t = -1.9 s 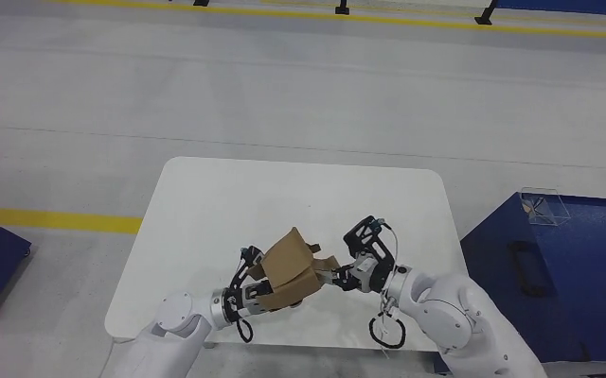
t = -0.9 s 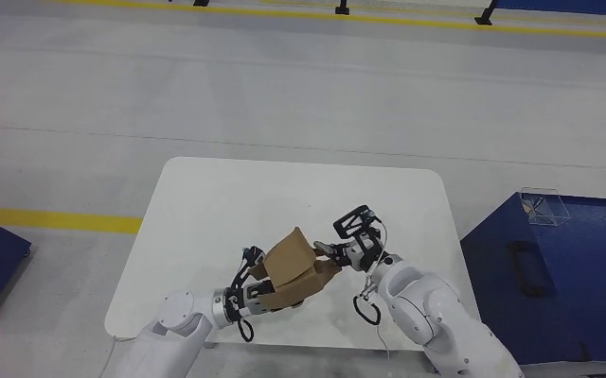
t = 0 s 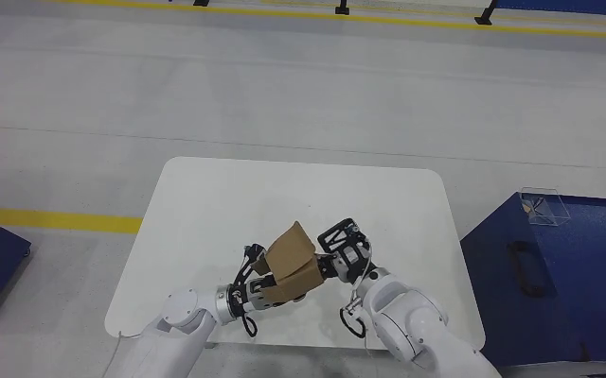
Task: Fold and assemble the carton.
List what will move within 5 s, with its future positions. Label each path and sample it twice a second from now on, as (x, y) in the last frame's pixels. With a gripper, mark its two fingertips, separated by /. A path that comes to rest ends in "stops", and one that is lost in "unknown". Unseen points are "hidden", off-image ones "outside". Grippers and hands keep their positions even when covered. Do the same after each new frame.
robot's right gripper: (302, 254)/(352, 222) (354, 237)/(400, 217) (331, 281)/(364, 256) (328, 273)/(361, 247) (324, 267)/(358, 244) (324, 262)/(356, 237) (324, 257)/(357, 232) (319, 251)/(353, 226) (314, 251)/(350, 226) (316, 251)/(353, 225) (311, 254)/(349, 226)

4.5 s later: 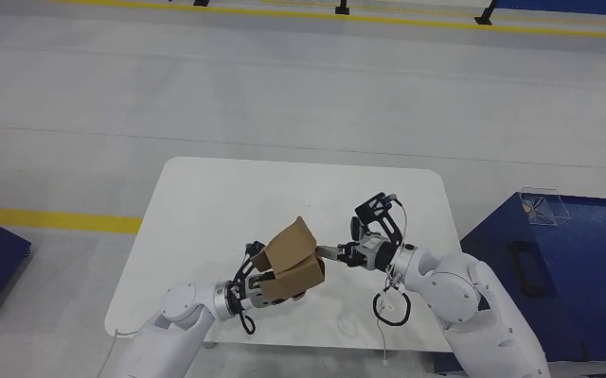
brown cardboard carton: (292, 264) (291, 264) (290, 265) (290, 266) (289, 267) (289, 268) (289, 268) (301, 265) (313, 264) (296, 273) (283, 280)
robot's left gripper: (308, 278)/(307, 278) (308, 280)/(307, 280) (307, 280)/(307, 280) (308, 281)/(308, 280) (307, 283)/(307, 283) (306, 283)/(306, 282) (306, 283)/(306, 282) (318, 269)/(318, 268) (348, 281)/(348, 281) (306, 278)/(306, 277) (315, 294)/(289, 273)
robot's right gripper: (316, 251)/(353, 225) (311, 254)/(349, 226) (311, 252)/(349, 225) (312, 262)/(348, 236) (321, 250)/(357, 228) (393, 215)/(428, 208) (417, 211)/(451, 206) stops

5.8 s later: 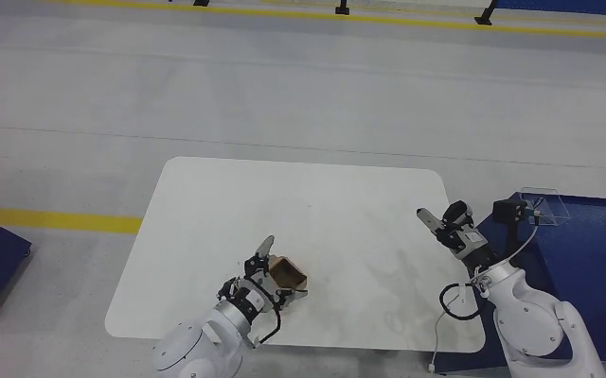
brown cardboard carton: (283, 280) (283, 280) (283, 280) (283, 280) (283, 279) (284, 279) (282, 277) (276, 273) stops
robot's left gripper: (302, 287)/(268, 235) (292, 288)/(261, 237) (250, 325)/(255, 267) (261, 329)/(270, 273) (269, 326)/(282, 272) (279, 305)/(273, 250) (279, 299)/(270, 246) stops
robot's right gripper: (417, 211)/(451, 206) (395, 206)/(420, 201) (306, 249)/(343, 230) (287, 268)/(323, 245) (287, 262)/(324, 240) (305, 265)/(339, 239) (310, 283)/(342, 255) (298, 264)/(334, 242) (304, 239)/(340, 226) (342, 221)/(375, 209) (342, 221)/(374, 209)

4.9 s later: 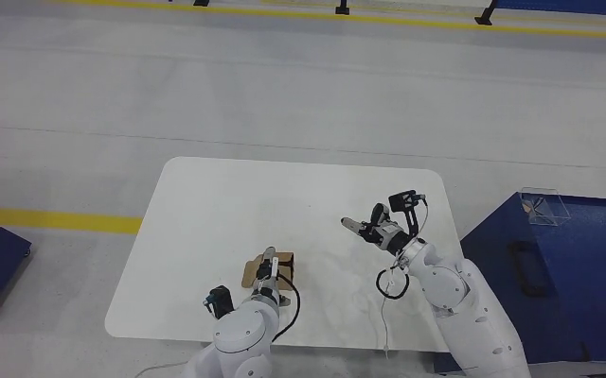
robot's left gripper: (279, 299)/(270, 246) (252, 286)/(226, 246) (241, 287)/(209, 254) (255, 292)/(233, 278) (258, 289)/(238, 274) (258, 288)/(238, 273) (261, 286)/(242, 272) (262, 284)/(241, 265) (253, 280)/(230, 259) (236, 271)/(206, 262) (251, 268)/(226, 261)
robot's right gripper: (342, 221)/(375, 209) (313, 243)/(349, 229) (300, 248)/(337, 231) (282, 255)/(322, 229) (276, 263)/(316, 235) (275, 256)/(316, 229) (273, 257)/(314, 230) (273, 258)/(313, 231) (273, 258)/(314, 231) (273, 260)/(313, 233) (277, 255)/(318, 229)

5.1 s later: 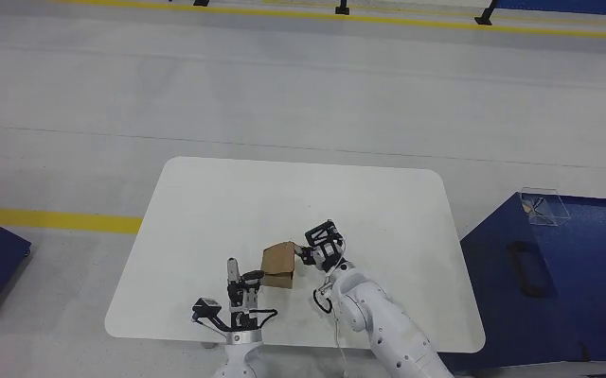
brown cardboard carton: (278, 266) (284, 265) (289, 265) (294, 265) (289, 266) stops
robot's left gripper: (254, 268)/(230, 260) (273, 273)/(252, 260) (269, 278)/(244, 272) (266, 286)/(261, 257) (267, 295)/(269, 261) (267, 286)/(278, 259) (269, 285)/(278, 258) (272, 280)/(278, 261) stops
robot's right gripper: (287, 245)/(330, 223) (313, 233)/(356, 219) (316, 237)/(358, 223) (302, 249)/(343, 228) (292, 249)/(332, 226) (295, 242)/(337, 221) (292, 243)/(334, 221) (287, 247)/(328, 223) (288, 247)/(330, 223) (297, 244)/(339, 222) (291, 249)/(332, 224)

